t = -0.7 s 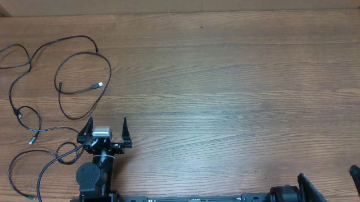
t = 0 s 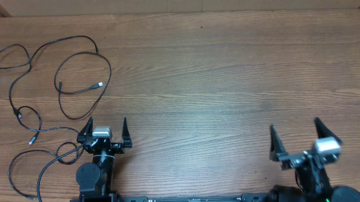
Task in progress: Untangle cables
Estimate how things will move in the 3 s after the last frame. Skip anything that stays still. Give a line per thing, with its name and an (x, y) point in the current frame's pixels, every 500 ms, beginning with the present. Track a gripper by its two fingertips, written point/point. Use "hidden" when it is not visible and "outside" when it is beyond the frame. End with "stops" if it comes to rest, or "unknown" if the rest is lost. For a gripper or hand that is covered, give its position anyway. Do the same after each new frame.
robot's right gripper: (274, 126)/(314, 118) (258, 116)/(292, 105) (260, 114)/(291, 108) (267, 112)/(298, 111) stops

